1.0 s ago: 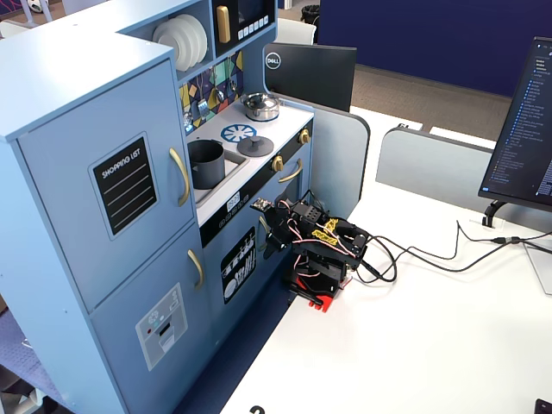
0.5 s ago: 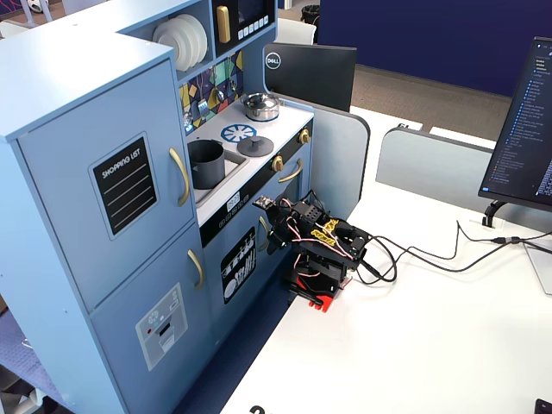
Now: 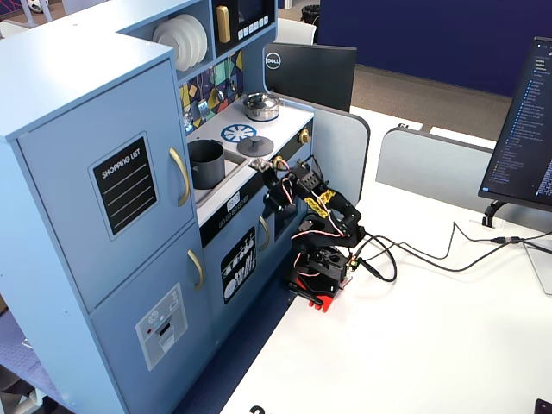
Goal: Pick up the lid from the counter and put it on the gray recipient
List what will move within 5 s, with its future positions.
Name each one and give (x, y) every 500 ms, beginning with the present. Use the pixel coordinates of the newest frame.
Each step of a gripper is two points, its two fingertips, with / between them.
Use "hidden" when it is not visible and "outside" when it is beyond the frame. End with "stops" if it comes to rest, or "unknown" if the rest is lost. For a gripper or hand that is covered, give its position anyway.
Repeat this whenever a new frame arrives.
gray round lid: (255, 146) (255, 146) (255, 146) (255, 146) (255, 146) (256, 146) (257, 145) (258, 145) (243, 123) (211, 135) (204, 144)
black robot gripper: (262, 217)/(266, 215) (257, 165)/(260, 162) (258, 147)/(266, 145) (249, 150)/(273, 144) (246, 147)/(268, 142) (245, 145)/(264, 140) (249, 142)/(261, 139) (253, 140)/(259, 138) (239, 119)/(245, 117) (207, 132)/(212, 129) (197, 141)/(202, 137)

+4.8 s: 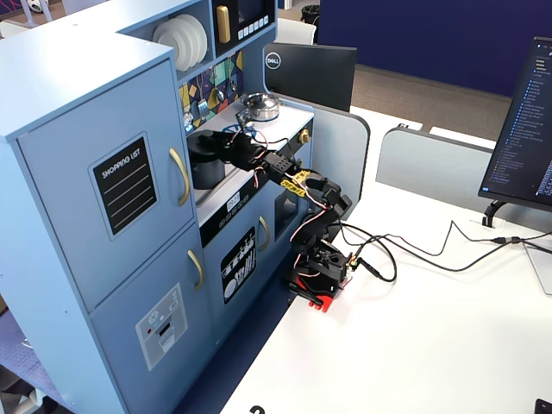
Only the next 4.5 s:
black robot gripper: (198, 139)/(204, 135) (195, 143)/(201, 140) (193, 146)/(199, 142) (192, 147)/(203, 142) (203, 158)/(216, 150) (229, 181)/(236, 175) (251, 209)/(254, 204) (259, 250)/(262, 247) (265, 255)/(268, 253) (267, 255)/(269, 253)

